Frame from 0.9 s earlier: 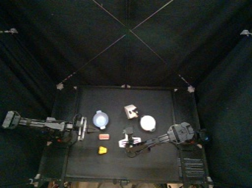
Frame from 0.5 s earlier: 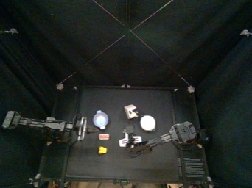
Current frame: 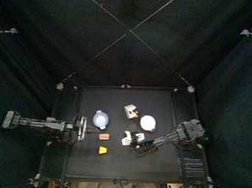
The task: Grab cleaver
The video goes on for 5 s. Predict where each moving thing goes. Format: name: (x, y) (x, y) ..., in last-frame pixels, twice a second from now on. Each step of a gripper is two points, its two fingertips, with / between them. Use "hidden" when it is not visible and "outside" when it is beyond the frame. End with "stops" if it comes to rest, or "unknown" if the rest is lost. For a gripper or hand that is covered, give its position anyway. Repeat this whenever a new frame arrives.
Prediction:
right gripper: (126, 134)/(135, 132) (128, 128)/(136, 126) (129, 122)/(138, 120) (129, 119)/(138, 117) (129, 117)/(138, 115) (130, 116)/(138, 114) (130, 116)/(138, 113) (131, 115)/(137, 114) stops

